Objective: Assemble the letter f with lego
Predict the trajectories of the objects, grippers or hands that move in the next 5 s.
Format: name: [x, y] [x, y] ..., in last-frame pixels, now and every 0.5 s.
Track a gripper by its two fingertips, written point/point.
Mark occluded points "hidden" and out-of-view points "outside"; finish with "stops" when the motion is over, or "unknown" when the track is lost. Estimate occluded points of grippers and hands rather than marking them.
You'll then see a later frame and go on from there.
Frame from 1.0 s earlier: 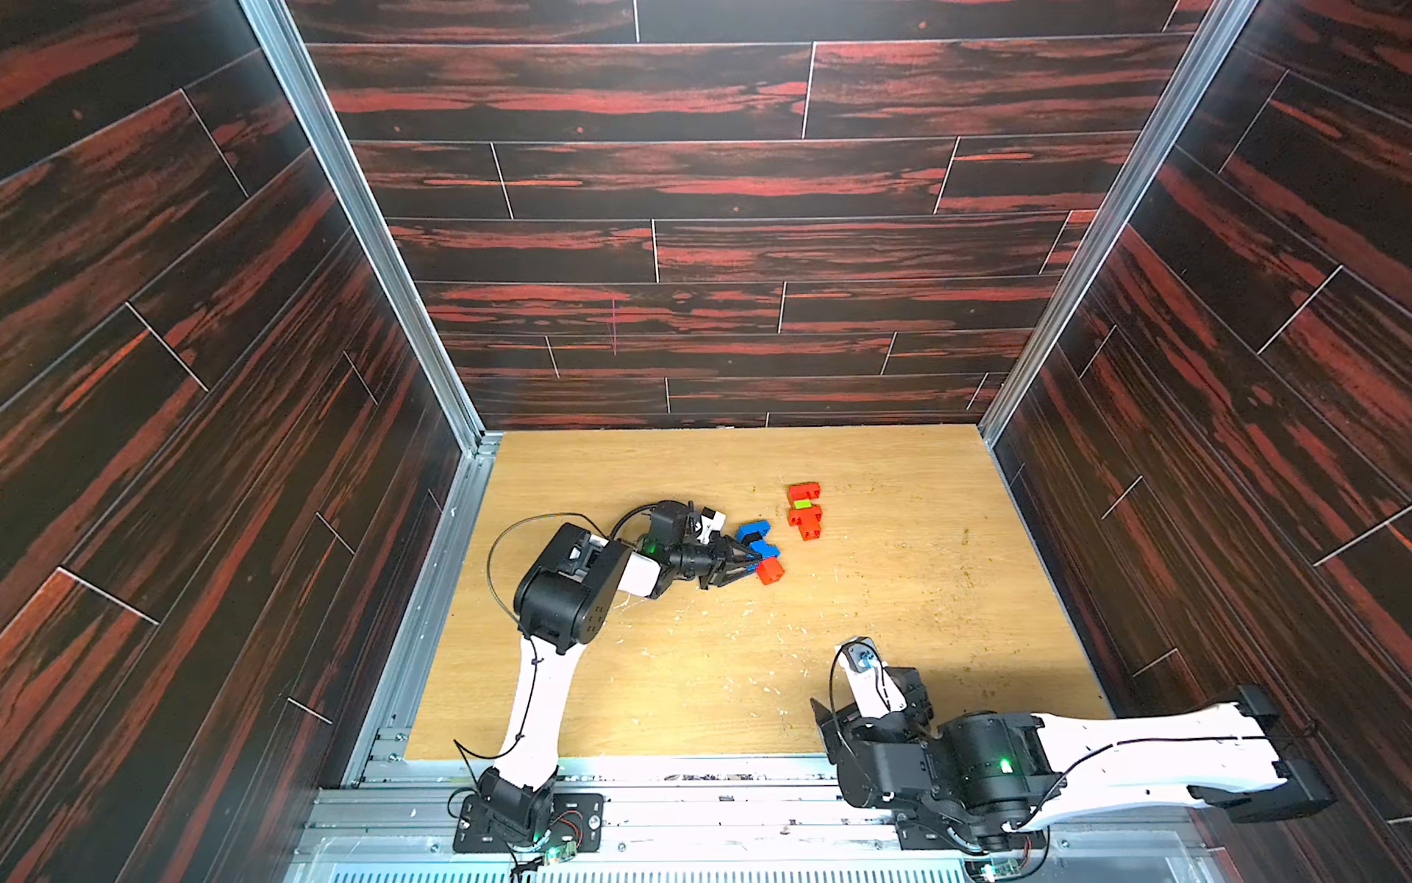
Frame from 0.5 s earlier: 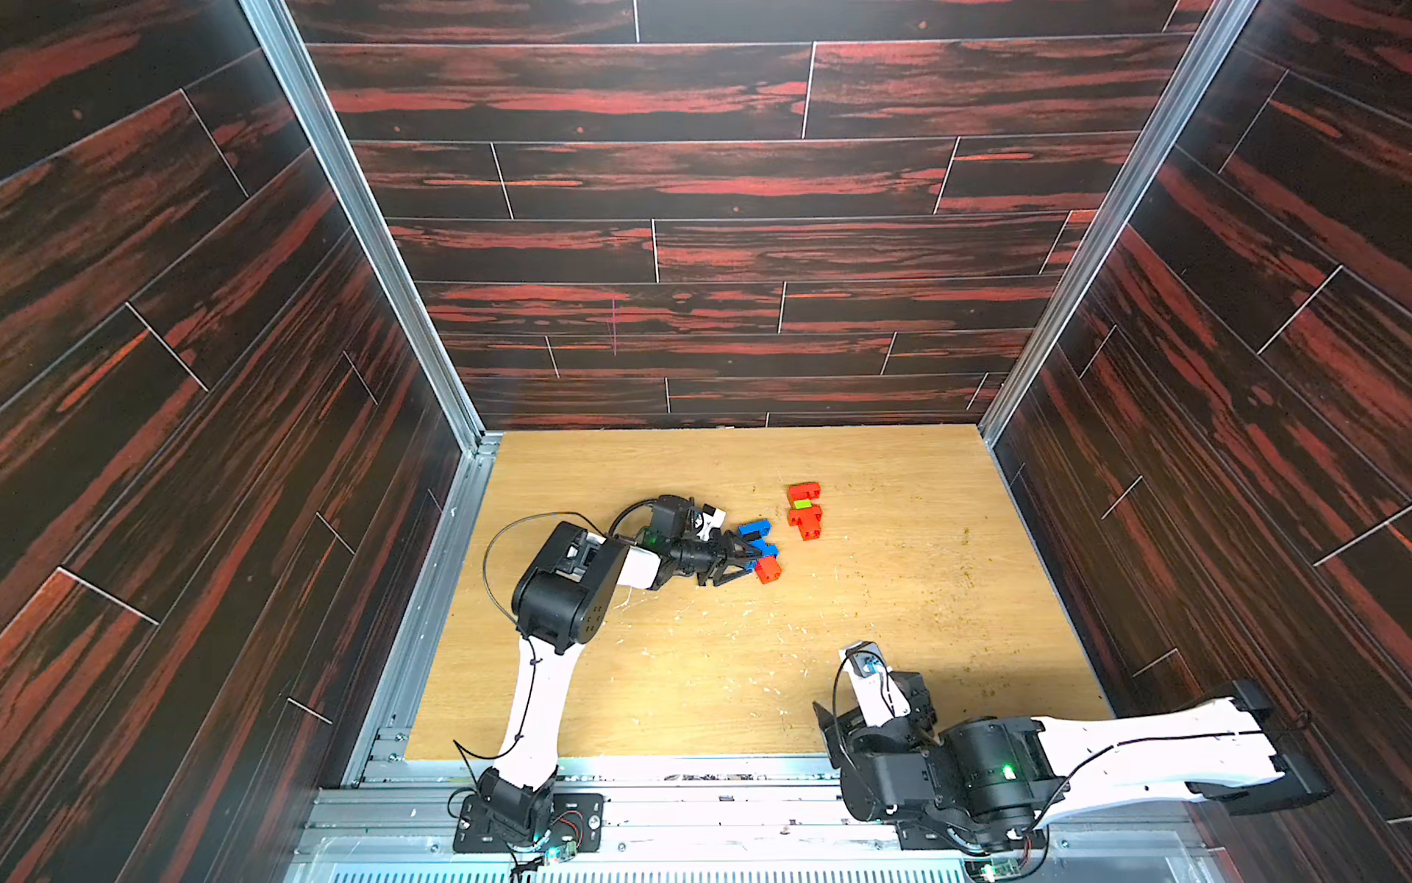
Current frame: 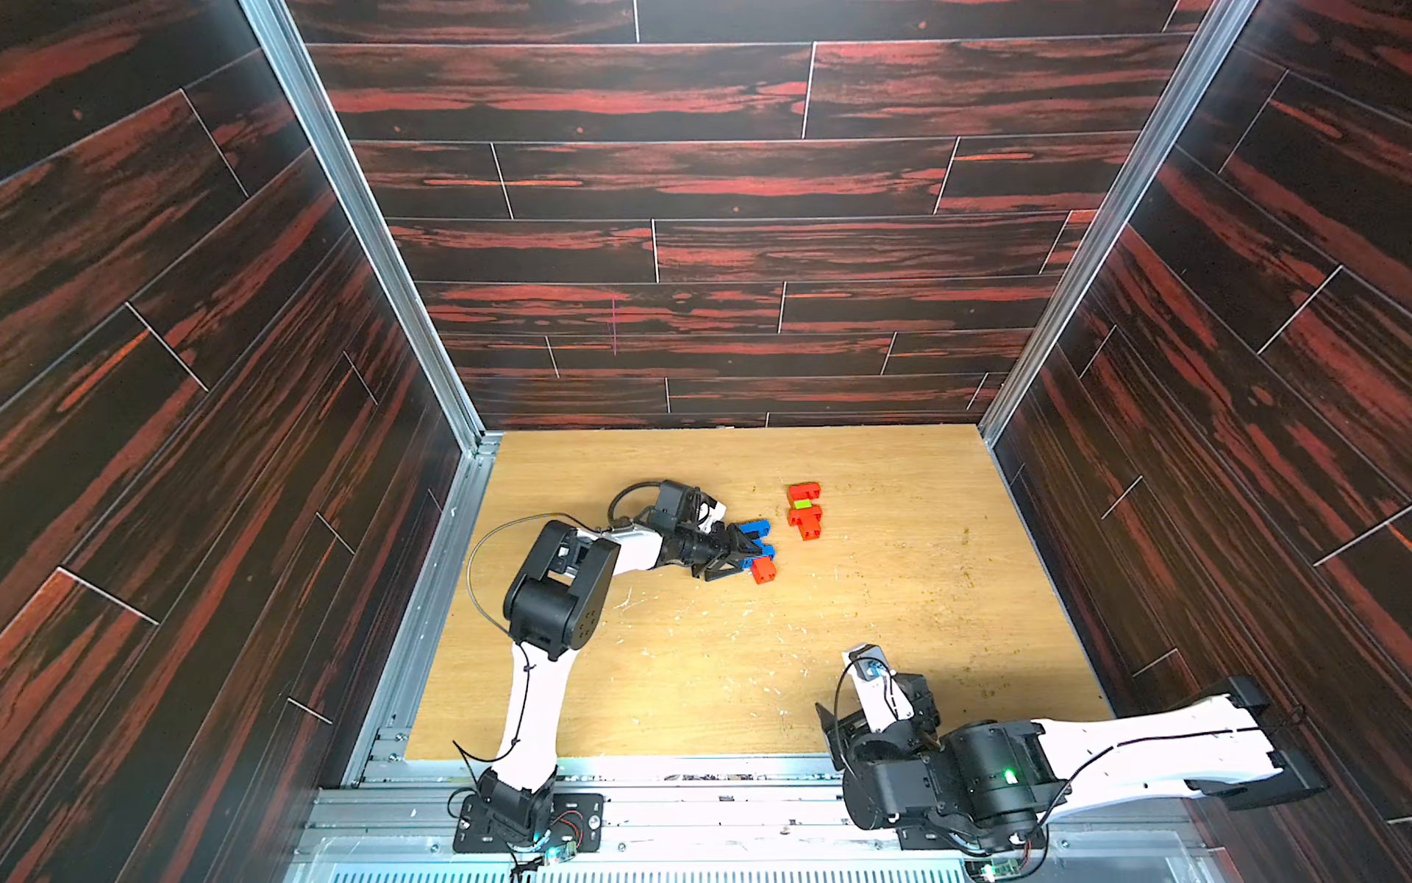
robot's left gripper: [742, 566]/[760, 550] [708, 574]/[743, 560] [623, 554]/[670, 549] [567, 556]/[622, 556] [563, 551]/[618, 551] [564, 550]/[620, 551] [570, 551]/[624, 553] [576, 555]/[630, 558] [576, 551]/[630, 555] [575, 551]/[629, 556] [565, 555]/[620, 561]
robot's right gripper: [819, 708]/[879, 676] [822, 702]/[883, 672] [871, 667]/[926, 643] [899, 625]/[972, 618] [858, 627]/[934, 613] [838, 638]/[915, 615] [803, 711]/[870, 658] [688, 843]/[730, 740] [697, 711]/[737, 637] [800, 580]/[847, 555] [879, 551]/[924, 548]

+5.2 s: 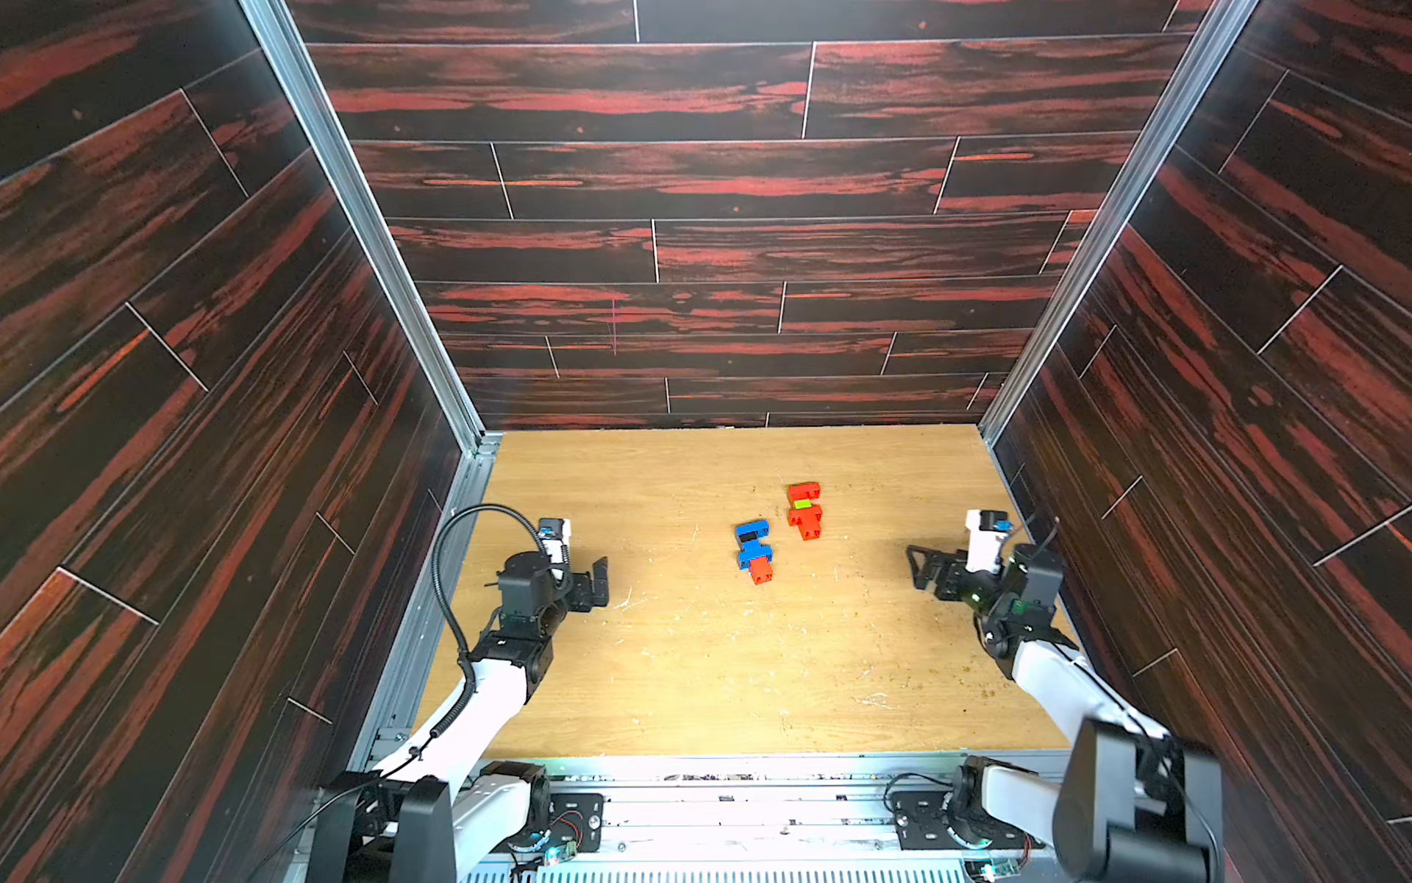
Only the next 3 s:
robot's left gripper: [549, 557]/[604, 559] [515, 559]/[570, 550] stops

